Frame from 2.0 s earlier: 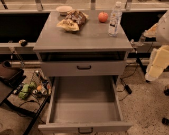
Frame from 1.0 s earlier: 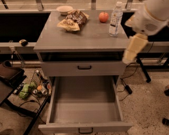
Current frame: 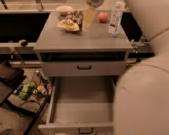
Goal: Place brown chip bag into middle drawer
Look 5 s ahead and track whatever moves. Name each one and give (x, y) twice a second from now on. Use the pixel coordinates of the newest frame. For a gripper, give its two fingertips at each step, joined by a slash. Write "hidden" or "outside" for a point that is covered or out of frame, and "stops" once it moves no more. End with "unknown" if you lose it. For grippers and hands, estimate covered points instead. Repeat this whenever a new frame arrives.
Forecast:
robot gripper: (85, 30)/(89, 4) (80, 24)/(85, 1) (80, 24)/(84, 3) (75, 23)/(79, 6) (73, 24)/(75, 8) (70, 27)/(71, 12) (66, 28)/(69, 13) (64, 26)/(69, 15) (64, 28)/(68, 19) (65, 28)/(67, 24) (66, 28)/(67, 26)

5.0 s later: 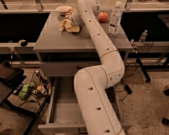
brown chip bag: (72, 21) (73, 18) (78, 11) (78, 13) (79, 15) (77, 15) (76, 15) (75, 15) (76, 16) (78, 18) (80, 18)
robot gripper: (66, 28)/(67, 26) (68, 24)/(68, 22) (72, 13)/(73, 11) (73, 15)/(74, 13) (73, 17)/(75, 15) (71, 17)/(73, 15) (69, 16)/(71, 14) (68, 15)/(70, 13) (68, 15)/(71, 13) (69, 14)/(72, 12) (71, 11)/(74, 9)

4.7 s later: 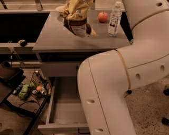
brown chip bag: (78, 18) (81, 19) (82, 16) (81, 16) (86, 27) (94, 42) (95, 69) (93, 93) (92, 101) (88, 102) (86, 102)
robot gripper: (69, 14)/(72, 12) (72, 9)/(74, 7) (74, 3)/(77, 1) (75, 4)/(78, 3) (81, 16)/(84, 16) (90, 33)/(92, 35) (92, 61)/(94, 63) (91, 85)/(93, 88) (90, 93)/(93, 95) (87, 93)/(90, 96) (86, 93)/(88, 96)

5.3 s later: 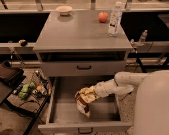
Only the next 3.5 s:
brown chip bag: (85, 101) (85, 103) (84, 105) (84, 107) (83, 109) (83, 111) stops
robot gripper: (85, 93)/(87, 95) (83, 92)/(88, 97) (82, 92)/(89, 99) (80, 90)/(90, 100) (78, 86)/(93, 102) (76, 85)/(95, 102) (71, 86)/(98, 100) (72, 80)/(104, 91)

